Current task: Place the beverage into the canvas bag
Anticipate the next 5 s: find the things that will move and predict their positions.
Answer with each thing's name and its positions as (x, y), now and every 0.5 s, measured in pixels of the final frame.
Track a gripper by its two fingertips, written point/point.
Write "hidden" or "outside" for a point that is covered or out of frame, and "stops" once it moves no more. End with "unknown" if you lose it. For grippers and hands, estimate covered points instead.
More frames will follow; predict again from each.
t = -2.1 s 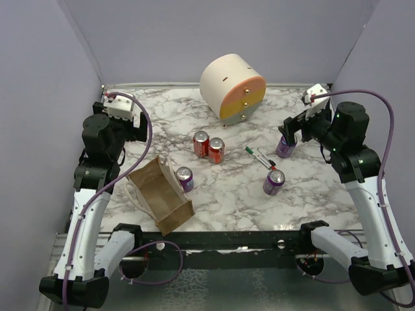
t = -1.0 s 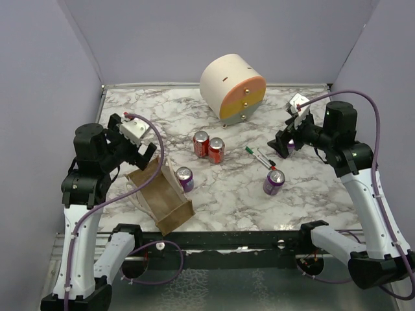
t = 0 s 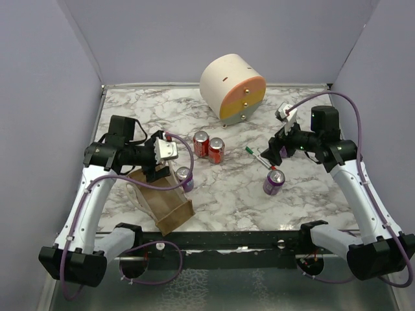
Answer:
brown canvas bag: (160, 195) (166, 204) (213, 205) (225, 188) stops
purple soda can: (274, 182) (274, 182) (274, 182) (274, 182) (274, 182) (273, 181) (272, 177) (258, 159) (235, 168) (219, 175) (214, 179)
robot's left gripper: (169, 152)/(172, 173) (188, 173)/(189, 174) (220, 169)/(220, 170) (226, 151)/(226, 152) (222, 145)/(231, 161) (201, 128)/(213, 149) (179, 127)/(193, 147) (170, 130)/(185, 148) (162, 128)/(178, 144) stops
robot's right gripper: (261, 154)/(274, 135) (261, 155)/(274, 137) (261, 151)/(274, 132) (267, 159)/(283, 143) (269, 175)/(280, 155) (273, 188)/(278, 173) (273, 179)/(278, 165) (265, 155)/(269, 137) (238, 176)/(236, 157) (221, 179)/(219, 162) (217, 187)/(215, 171)

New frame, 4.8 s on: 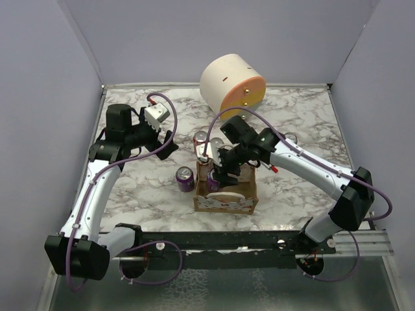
purple soda can: (185, 179) (185, 179) (185, 179) (185, 179) (185, 179) (185, 179) (185, 179) (185, 179) (185, 179) (184, 177) (182, 163)
robot's left gripper: (162, 130)/(178, 146) (160, 129)/(177, 145) (159, 131)/(176, 147) (159, 134)/(176, 151) (160, 138)/(175, 155) (160, 145)/(174, 164) (164, 156)/(173, 177) (171, 160)/(175, 182) (184, 166)/(185, 188) (186, 169)/(187, 184) (180, 154)/(182, 171)
robot's right gripper: (218, 186)/(215, 169) (214, 187)/(214, 171) (212, 187)/(213, 172) (209, 188)/(211, 173) (208, 189)/(211, 171) (207, 186)/(210, 166) (208, 175)/(211, 152) (222, 156)/(226, 131) (252, 145)/(261, 125) (252, 149)/(260, 129) (251, 151)/(259, 131)

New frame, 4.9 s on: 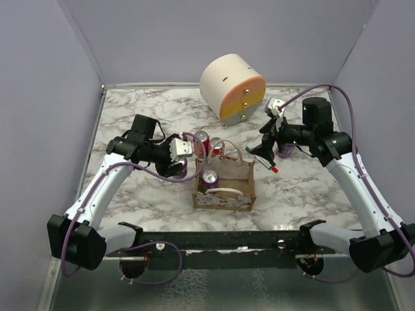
purple soda can: (179, 167) (193, 143) (218, 157) (232, 171) (233, 176) hidden hidden hidden hidden (226, 179) (226, 179)
robot's left gripper: (180, 156)/(182, 173) (190, 130)/(194, 149) (219, 146)/(220, 163) (236, 160)/(234, 177) (236, 167)/(233, 183) (233, 169)/(230, 185) (231, 170)/(229, 186) (229, 171)/(227, 187) (228, 171)/(226, 187) (229, 161)/(227, 184) (229, 157)/(223, 182)
robot's right gripper: (251, 151)/(259, 131) (251, 155)/(259, 136) (261, 147)/(272, 131) (264, 145)/(276, 129) (264, 147)/(276, 131) stops

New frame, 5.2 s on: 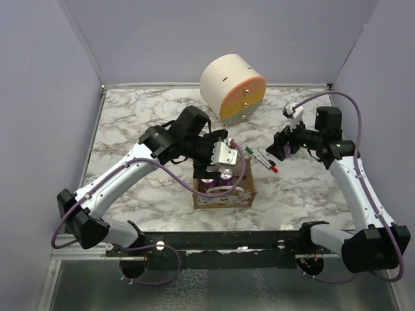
purple soda can: (286, 146) (286, 146) (286, 146) (286, 146) (278, 142) (261, 138) (241, 162) (228, 173) (224, 176) (223, 178) (222, 181)
robot's left gripper: (222, 150)/(218, 176) (198, 132)/(200, 159) (193, 133)/(196, 159) (190, 131)/(194, 157) (184, 127)/(192, 152) (173, 123)/(187, 143) (175, 130)/(189, 148) (178, 133)/(190, 150) (179, 135)/(190, 152) stops
robot's right gripper: (267, 149)/(281, 134) (280, 147)/(299, 137) (280, 146)/(298, 137) (281, 145)/(293, 138) (279, 139)/(291, 132) (261, 142)/(267, 128) (243, 169)/(243, 152) (230, 178)/(229, 161) (227, 183)/(224, 167) (225, 187)/(221, 170) (225, 191)/(219, 176)

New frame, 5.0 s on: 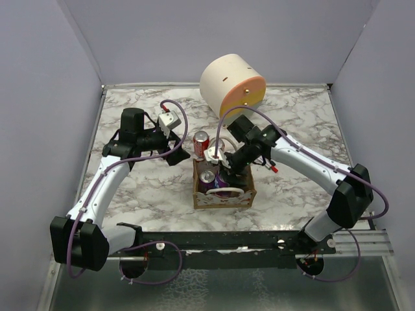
purple soda can: (222, 181) (221, 183) (219, 186) stops
robot's right gripper: (225, 191)/(220, 175) (222, 193)/(217, 178) (221, 197)/(215, 181) (221, 199)/(215, 183) (221, 200)/(215, 184) (221, 200)/(215, 184) (221, 201)/(215, 184) (221, 202)/(214, 183) (221, 203)/(214, 183) (221, 203)/(214, 182) (219, 200)/(212, 179)

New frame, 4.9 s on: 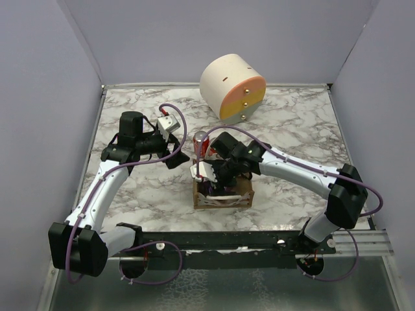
red soda can: (201, 144) (201, 144) (201, 144) (201, 144) (201, 144) (201, 144) (202, 143) (202, 143) (200, 139) (192, 125) (194, 121)
robot's left gripper: (179, 140)/(190, 158) (179, 140)/(190, 158) (178, 138)/(189, 155) (175, 128)/(189, 142) (182, 129)/(190, 148) (195, 133)/(199, 152) (201, 132)/(203, 147) (203, 130)/(206, 147) (203, 132)/(206, 145) (191, 115)/(196, 130) (190, 104)/(197, 121)
robot's right gripper: (219, 200)/(212, 179) (217, 197)/(212, 175) (219, 182)/(216, 159) (234, 158)/(236, 134) (260, 141)/(268, 120) (264, 139)/(272, 120) (264, 141)/(272, 122) (264, 142)/(272, 124) (265, 144)/(272, 126) (265, 145)/(272, 127) (248, 161)/(252, 143)

